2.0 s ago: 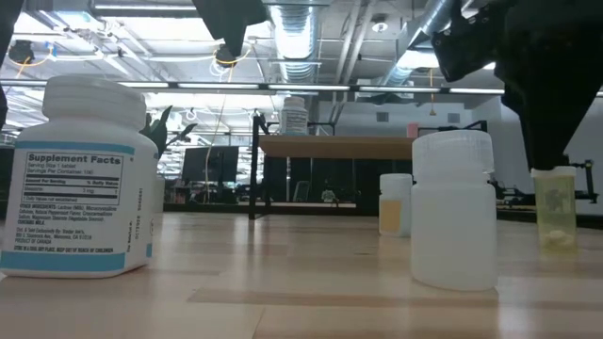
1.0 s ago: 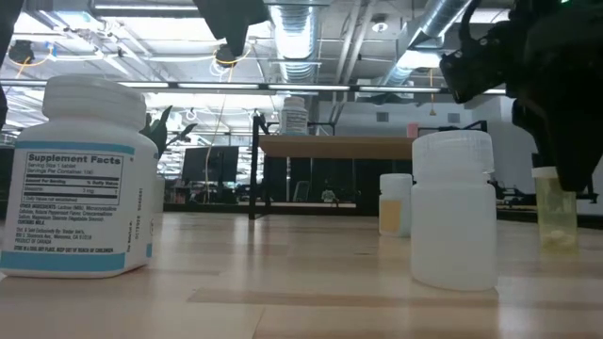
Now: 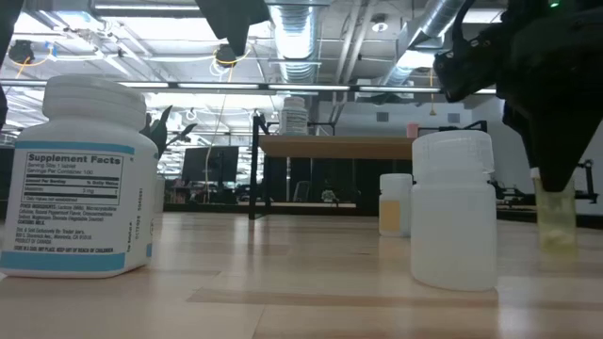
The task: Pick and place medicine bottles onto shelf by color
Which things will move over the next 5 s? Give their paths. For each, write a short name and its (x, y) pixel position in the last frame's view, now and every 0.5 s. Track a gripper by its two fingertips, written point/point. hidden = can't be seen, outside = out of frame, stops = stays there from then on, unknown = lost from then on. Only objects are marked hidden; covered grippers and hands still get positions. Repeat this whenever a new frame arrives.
yellow pill vial: (557, 209) (558, 207) (506, 95) (437, 98) (429, 126) (423, 129) stops
robot's left gripper: (238, 55)/(221, 40) (238, 55)/(221, 40) (237, 55)/(220, 40) (241, 57)/(227, 45) (251, 59)/(240, 53) (252, 59)/(241, 53) (253, 59)/(241, 54) (253, 59)/(240, 54) (240, 51)/(226, 31) (180, 4)/outside outside
robot's right gripper: (553, 189)/(546, 189) (553, 184)/(549, 184) (505, 80)/(504, 82) (436, 91)/(439, 92) (425, 119)/(427, 119) (418, 121)/(421, 120) (416, 121)/(420, 119) (411, 96)/(417, 95) (411, 67)/(418, 69) (420, 16)/(421, 24) outside

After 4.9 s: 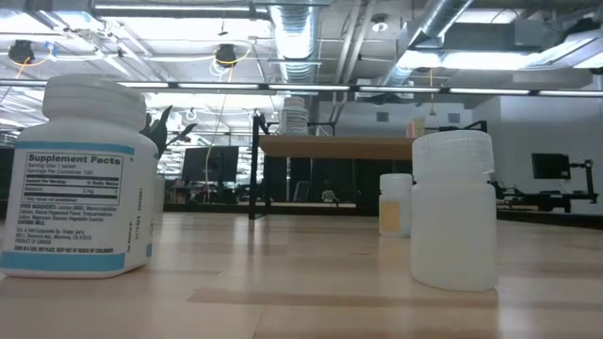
white supplement bottle with blue stripes: (81, 177) (81, 177) (81, 177) (81, 177) (81, 177) (81, 177) (82, 177) (126, 152) (226, 87) (292, 39) (295, 85)
robot's left gripper: outside outside (94, 46)/outside (77, 108)/(4, 75) (116, 116)/(49, 86) (152, 133)/(91, 114) (134, 179)/(56, 171) (141, 190)/(99, 182) (242, 100)/(231, 90) (299, 49)/(296, 47) (298, 80)/(297, 76)

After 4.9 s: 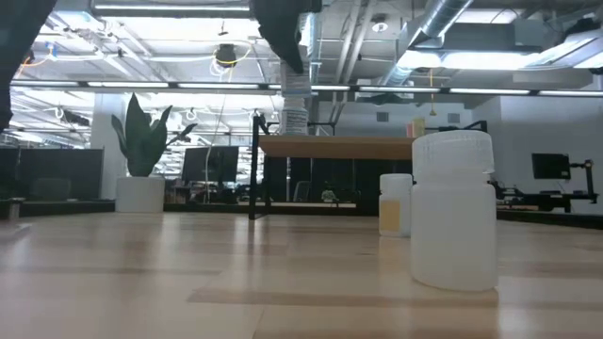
white supplement bottle with blue stripes: (296, 79) (293, 110) (293, 115) stops
robot's left gripper: (301, 77)/(300, 73) (297, 108)/(296, 105) (296, 113)/(295, 112) (299, 112)/(298, 111) (307, 91)/(306, 93) (303, 64)/(303, 64) (283, 52)/(280, 40) (285, 30)/(276, 14) (285, 24)/(275, 7) stops

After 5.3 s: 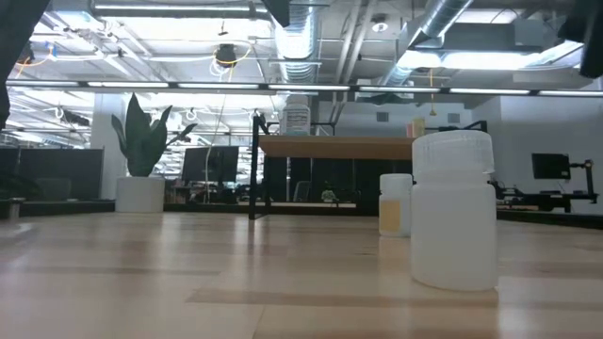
robot's left gripper: (285, 24)/(275, 7) (291, 23)/(281, 5) (296, 22)/(289, 6) stops
robot's right gripper: outside/(585, 78) (549, 69)/(536, 90) outside/(584, 87) outside outside outside outside outside outside outside (537, 119)/(522, 124)

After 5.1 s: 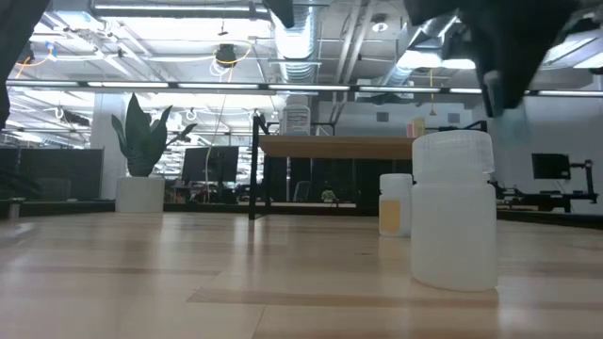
blue pill vial: (510, 108) (479, 72) (446, 92) (428, 119) (427, 125) stops
robot's left gripper: (290, 26)/(283, 9) (285, 27)/(276, 12) (288, 26)/(280, 11) (288, 26)/(279, 11) (288, 26)/(279, 11) (288, 26)/(279, 11) (288, 26)/(280, 11) (288, 26)/(280, 11) (287, 27)/(281, 10) (284, 27)/(285, 9) (299, 22)/(302, 3)
robot's right gripper: (515, 109)/(502, 113) (479, 69)/(476, 70) (432, 79)/(436, 79) (423, 115)/(426, 115) (418, 121)/(424, 122) (419, 124)/(427, 125) (420, 121)/(431, 122) (422, 101)/(434, 103) (423, 61)/(433, 67) (474, 48)/(474, 58) (450, 36)/(443, 51)

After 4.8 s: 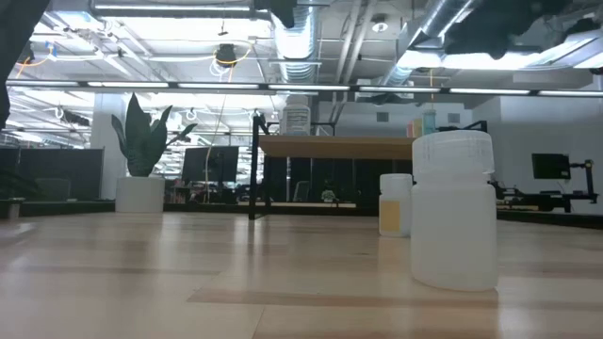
robot's left gripper: (290, 26)/(292, 7) (305, 20)/(307, 1) outside outside outside outside (351, 114)/(365, 98) (357, 154)/(376, 142) (386, 190)/(409, 185) (397, 179)/(420, 176) (408, 201)/(430, 200)
robot's right gripper: (449, 33)/(445, 49) (458, 62)/(451, 79) (468, 72)/(457, 90) (484, 84)/(466, 98) (506, 73)/(482, 88) (515, 76)/(488, 91) (515, 77)/(488, 92) (515, 79)/(488, 93) (515, 85)/(488, 99) stops

